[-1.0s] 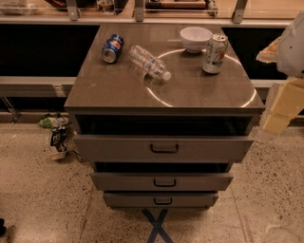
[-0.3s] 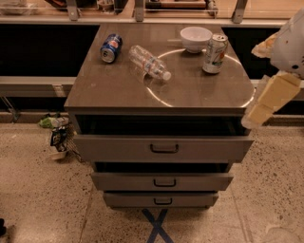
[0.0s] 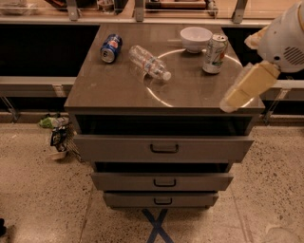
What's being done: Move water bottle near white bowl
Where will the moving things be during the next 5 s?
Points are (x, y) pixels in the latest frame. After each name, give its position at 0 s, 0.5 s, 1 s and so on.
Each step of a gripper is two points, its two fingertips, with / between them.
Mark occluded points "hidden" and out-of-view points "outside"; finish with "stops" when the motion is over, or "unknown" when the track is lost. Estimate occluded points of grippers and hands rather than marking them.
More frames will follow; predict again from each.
robot gripper: (224, 107)/(246, 42) (191, 94)/(223, 44) (169, 90)/(206, 48) (162, 86)/(205, 48) (157, 88)/(200, 53) (154, 93)/(194, 61) (150, 99)/(187, 68) (146, 95)/(184, 66) (141, 91)/(180, 64) (140, 85)/(175, 62) (144, 79)/(168, 63)

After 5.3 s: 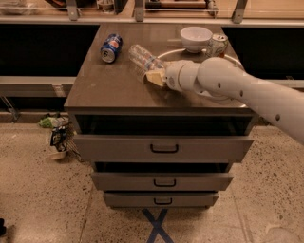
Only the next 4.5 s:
clear plastic water bottle: (148, 61) (151, 58) (158, 59) (172, 59) (196, 55) (197, 55) (199, 54) (195, 57) (197, 58) (199, 59)
silver 7up can: (215, 54) (215, 54) (215, 54) (216, 53) (218, 52) (219, 52) (220, 51) stops
robot gripper: (147, 75)/(164, 64) (147, 71)/(164, 63) (153, 72)/(169, 65) (166, 73)/(183, 66) (189, 68)/(206, 62) (190, 67)/(208, 61) (192, 66)/(209, 59) (181, 71)/(212, 57) (175, 73)/(215, 56) (182, 77)/(222, 60)

